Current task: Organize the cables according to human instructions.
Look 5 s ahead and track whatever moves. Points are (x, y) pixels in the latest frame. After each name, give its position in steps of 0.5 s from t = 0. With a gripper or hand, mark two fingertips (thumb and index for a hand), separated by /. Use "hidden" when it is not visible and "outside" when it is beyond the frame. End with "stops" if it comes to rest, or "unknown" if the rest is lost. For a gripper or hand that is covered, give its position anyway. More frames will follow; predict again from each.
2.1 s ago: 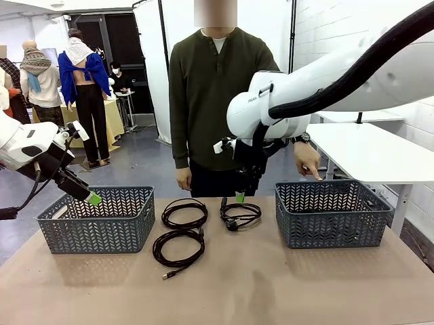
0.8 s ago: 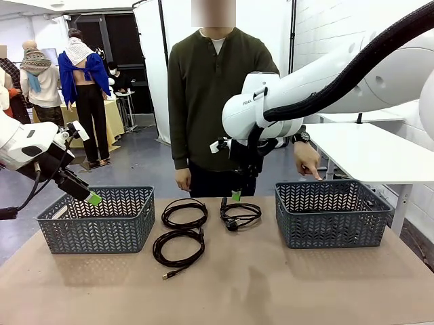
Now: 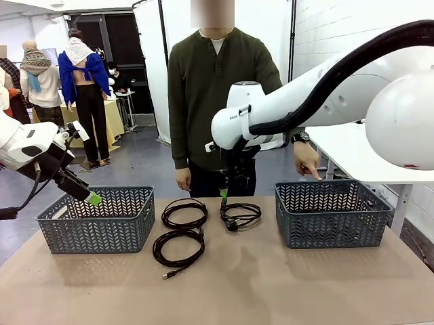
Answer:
robot's right gripper: (244, 187)/(225, 196) (242, 194)/(221, 201) (242, 198)/(220, 205) (241, 198)/(220, 205) (241, 199)/(220, 205) (240, 206)/(218, 211) (240, 207)/(218, 211) (243, 210)/(220, 214) (242, 211)/(220, 215) stops

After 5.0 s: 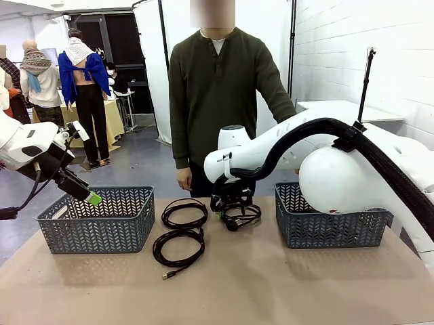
black power cord with plug: (241, 215) (244, 214) (247, 213) (245, 211) (243, 193) (245, 188) (249, 186) (249, 186) (262, 174) (281, 170) (299, 178)
hand on the right: (302, 175)/(321, 180) (302, 175)/(321, 180) (302, 175)/(321, 180) (302, 175)/(321, 180) (289, 176)/(302, 180) (272, 181)/(279, 185) (257, 186)/(260, 189) (256, 187)/(258, 190) stops
robot's right gripper: (243, 214)/(221, 218) (238, 216)/(225, 218) (233, 216)/(229, 217) (232, 212)/(228, 212) (229, 198)/(226, 199) (241, 192)/(240, 193) (249, 193)/(248, 195) (248, 193)/(247, 195) (258, 180)/(258, 182) (293, 173)/(294, 175) (313, 180)/(314, 182)

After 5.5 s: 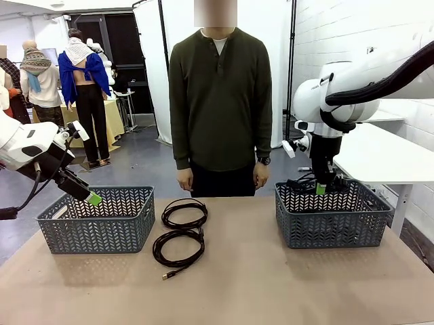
black power cord with plug: (317, 185) (317, 196) (317, 207) (317, 219) stops
hand on the right: (255, 186)/(257, 189) (255, 186)/(257, 189) (254, 186)/(256, 189) (254, 186)/(256, 189) (253, 186)/(255, 189) (253, 186)/(255, 189) (253, 186)/(255, 189) (252, 186)/(254, 189) (253, 186)/(255, 189) (258, 187)/(260, 191) (286, 178)/(296, 182)
robot's right gripper: (319, 191)/(320, 193) (323, 197)/(325, 199) (320, 195)/(324, 203) (319, 186)/(326, 199) (320, 186)/(326, 199) (319, 186)/(326, 198) (315, 176)/(316, 187) (300, 172)/(294, 185) (286, 187)/(278, 204) (280, 199)/(272, 218) (281, 198)/(273, 216)

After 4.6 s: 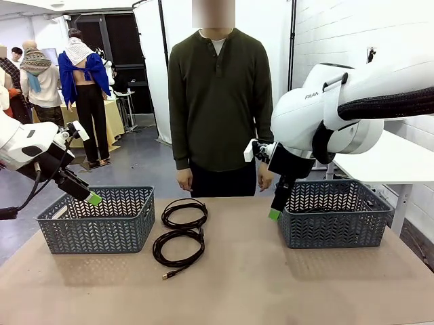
hand on the left: (190, 188)/(188, 191) (194, 188)/(193, 190) (197, 186)/(195, 188) (203, 188)/(201, 190) (199, 187)/(197, 189) (193, 187)/(191, 189) (189, 187)/(186, 189) stops
hand on the right: (260, 188)/(261, 192) (293, 175)/(304, 180) (302, 176)/(315, 180) (303, 176)/(315, 180) (302, 176)/(315, 180) (300, 175)/(315, 180) stops
robot's right gripper: (280, 199)/(272, 217) (281, 198)/(273, 216) (281, 198)/(273, 216) (281, 198)/(273, 216) (281, 198)/(273, 216) (275, 196)/(261, 213) (262, 204)/(235, 214) (243, 206)/(212, 211) (242, 205)/(211, 210) (242, 205)/(211, 210) (233, 215)/(200, 215)

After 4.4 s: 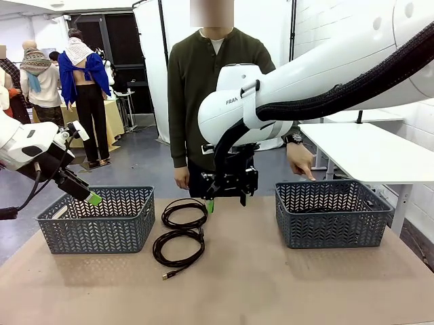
robot's right gripper: (242, 205)/(211, 210) (236, 212)/(204, 214) (221, 225)/(189, 223) (220, 236)/(189, 234) (221, 239)/(190, 236) (220, 239)/(190, 237) (218, 239)/(189, 236) (217, 242)/(188, 240) (219, 242)/(191, 240) stops

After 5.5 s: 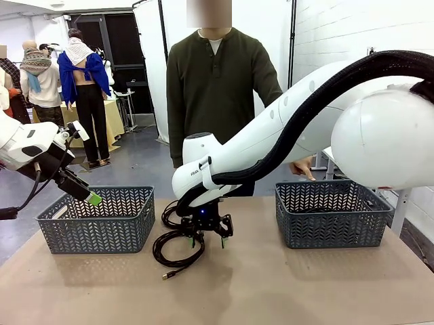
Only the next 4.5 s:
coiled black USB cable: (178, 251) (178, 251) (181, 251) (184, 251) (189, 246) (197, 227) (214, 211) (236, 204) stops
hand on the right: (298, 174)/(315, 180) (298, 174)/(315, 180) (298, 174)/(315, 180) (298, 174)/(315, 180) (298, 174)/(315, 180) (297, 175)/(315, 180) (280, 177)/(293, 181) (254, 180)/(256, 183) stops
robot's right gripper: (222, 247)/(195, 245) (223, 250)/(196, 248) (223, 251)/(201, 250) (213, 250)/(206, 249) (213, 249)/(209, 249) (226, 224)/(222, 224) (237, 202)/(234, 203) (250, 196)/(248, 197) stops

